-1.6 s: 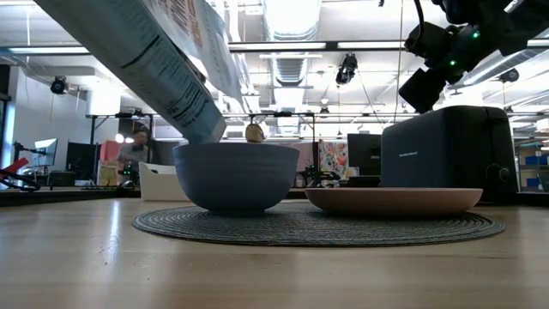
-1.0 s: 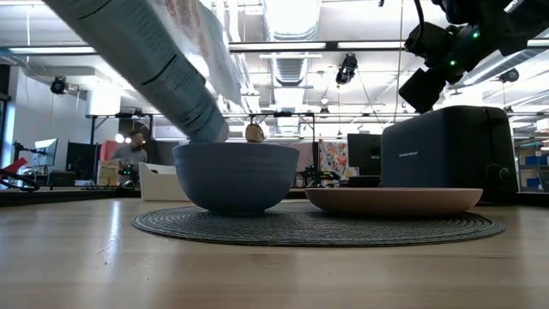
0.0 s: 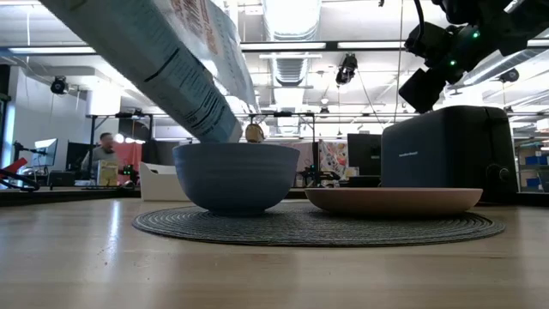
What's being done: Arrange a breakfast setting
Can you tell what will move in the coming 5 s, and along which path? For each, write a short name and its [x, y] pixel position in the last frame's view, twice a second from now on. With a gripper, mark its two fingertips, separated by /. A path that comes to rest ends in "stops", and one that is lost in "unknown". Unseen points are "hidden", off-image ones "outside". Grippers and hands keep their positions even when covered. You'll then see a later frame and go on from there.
light blue cereal bag: [133, 17] [121, 24] [109, 32] [97, 41] [90, 55] [90, 73] [84, 87] [78, 102] [70, 107] [62, 109] [67, 113]
robot's left gripper: outside outside outside outside outside outside outside/[3, 52] [15, 113]/[27, 115] [28, 141]/[42, 146] [34, 150]/[50, 157] [52, 153]/[70, 161]

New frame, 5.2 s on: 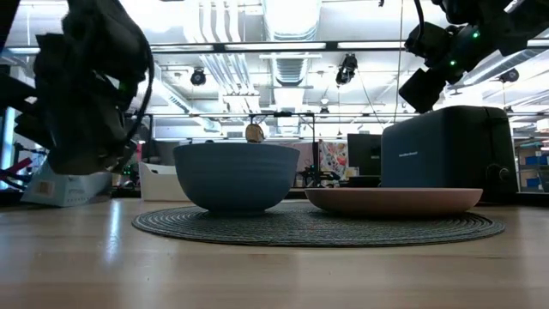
light blue cereal bag: [73, 116] [88, 118] [93, 119] [97, 121] stops
robot's left gripper: [57, 153]/[74, 161] [65, 160]/[81, 167] [63, 158]/[85, 167] [64, 158]/[92, 170] [38, 163]/[80, 180] [93, 141]/[125, 155] [152, 77]/[177, 81] [140, 86]/[159, 71] [153, 85]/[162, 69] [155, 87]/[167, 66] [169, 95]/[180, 85]

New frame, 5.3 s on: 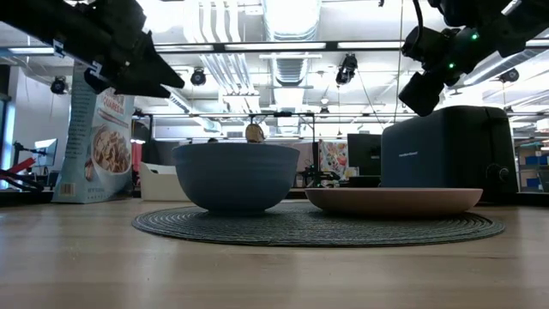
robot's left gripper: [171, 95]/[183, 85] [172, 93]/[185, 81] [175, 86]/[188, 73] [176, 93]/[191, 79] [169, 85]/[182, 69] [171, 77]/[181, 59] [169, 79]/[179, 63] [159, 89]/[169, 77] [154, 93]/[164, 81] stops
robot's right gripper: [411, 93]/[416, 88] [378, 83]/[383, 88] [376, 72]/[381, 77] [388, 70]/[394, 72] [403, 91]/[413, 91] [417, 117]/[429, 113] [419, 119]/[431, 116] [425, 126]/[434, 123] [421, 125]/[430, 123] stops

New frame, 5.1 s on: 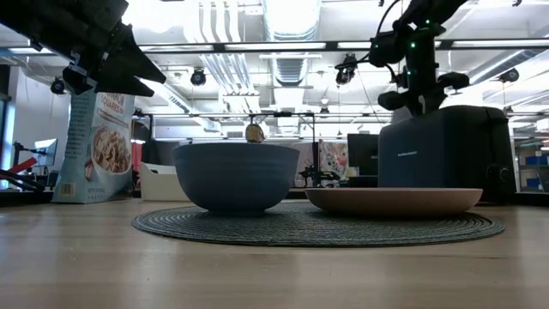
slice of toast: hidden hidden hidden hidden hidden [396, 83] [400, 135] [391, 163] [389, 177] stops
robot's left gripper: [154, 93]/[165, 81] [154, 93]/[165, 81] [155, 92]/[165, 80] [156, 88]/[167, 75] [157, 84]/[169, 70] [158, 83]/[169, 68] stops
robot's right gripper: [423, 126]/[430, 124] [426, 127]/[428, 126] [421, 114]/[422, 114] [413, 84]/[414, 84] [382, 59]/[382, 59] [374, 52]/[374, 52] [379, 113]/[379, 114] [362, 137]/[362, 137] [366, 168]/[366, 168] [361, 150]/[361, 150] [365, 155]/[364, 154]

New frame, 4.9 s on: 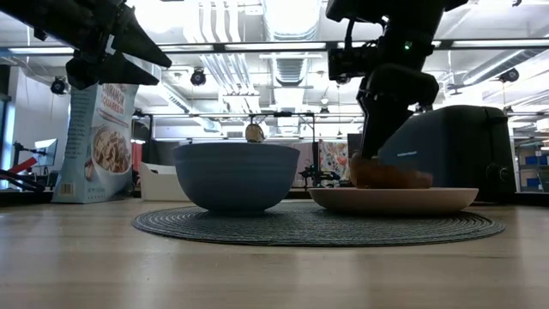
white plastic bin: [178, 182] [178, 182] [178, 182] [178, 182] [178, 182] [177, 182] [172, 182] [167, 181] [169, 167] [176, 122] [187, 74]
robot's left gripper: [159, 82]/[171, 65] [161, 82]/[171, 64] [188, 73]/[197, 50] [188, 98]/[199, 98] [206, 136]/[211, 141] [215, 163]/[221, 165] [214, 175]/[218, 177] [210, 177]/[210, 177] [214, 158]/[214, 158] [218, 87]/[218, 87] [202, 7]/[202, 7]
robot's right gripper: [365, 155]/[364, 154] [359, 138]/[358, 138] [337, 122]/[339, 120] [334, 124]/[335, 121] [337, 131]/[338, 128] [340, 137]/[341, 134] [344, 143]/[344, 139] [344, 143]/[344, 139] [344, 143]/[344, 139] [350, 135]/[350, 132] [358, 72]/[351, 79]

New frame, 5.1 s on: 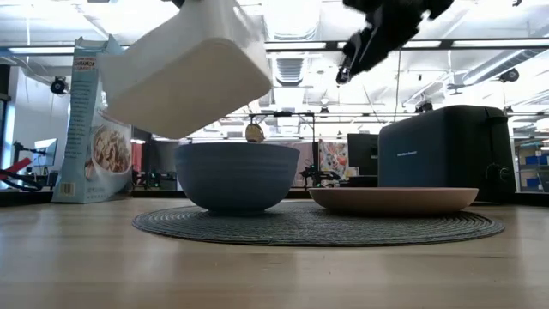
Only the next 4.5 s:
white plastic bin: [189, 68] [227, 69] [267, 64] [306, 59] [325, 53] [332, 48] [339, 47] [432, 81] hidden hidden
robot's left gripper: [205, 0]/[205, 0] outside outside outside outside outside outside [303, 24]/[296, 18] [296, 14]/[287, 8] [305, 2]/outside
robot's right gripper: [362, 62]/[353, 69] [386, 36]/[369, 39] outside/[359, 2] outside [408, 4]/[391, 12] [408, 1]/[408, 2] outside [488, 38]/[488, 38] outside outside

